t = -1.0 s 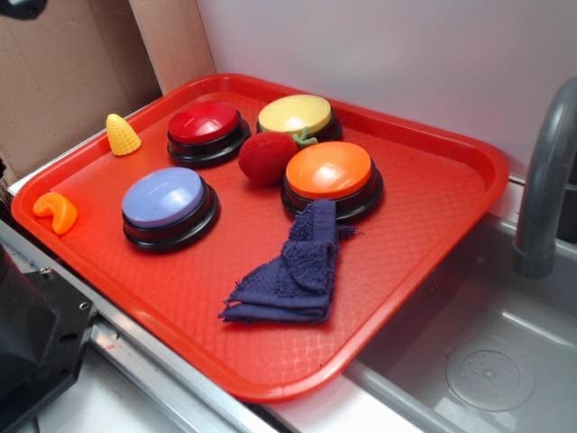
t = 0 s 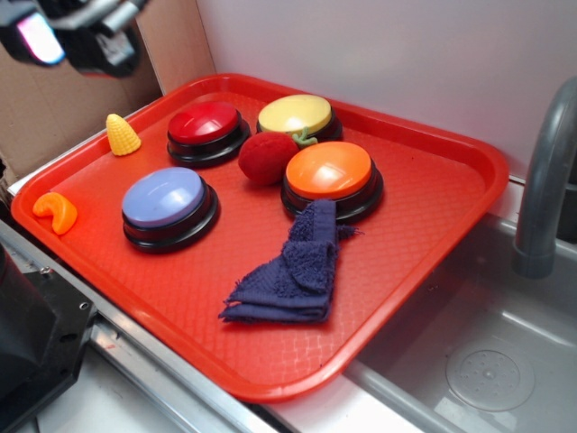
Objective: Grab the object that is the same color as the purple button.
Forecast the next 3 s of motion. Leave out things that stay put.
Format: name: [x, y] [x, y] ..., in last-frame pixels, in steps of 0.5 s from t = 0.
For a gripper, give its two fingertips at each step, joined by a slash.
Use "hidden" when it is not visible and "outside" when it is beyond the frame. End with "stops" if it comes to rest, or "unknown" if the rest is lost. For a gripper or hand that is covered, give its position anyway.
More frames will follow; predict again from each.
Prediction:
dark purple cloth: [294, 273] [294, 273] [294, 273] [294, 274] [288, 270] [271, 261] [254, 252]
robot's right gripper: [59, 61]/[114, 65] [140, 133]/[217, 126] [231, 190]/[309, 186] [284, 239]/[357, 240] [308, 238]/[369, 239] [324, 236]/[355, 237] [317, 220]/[336, 222]

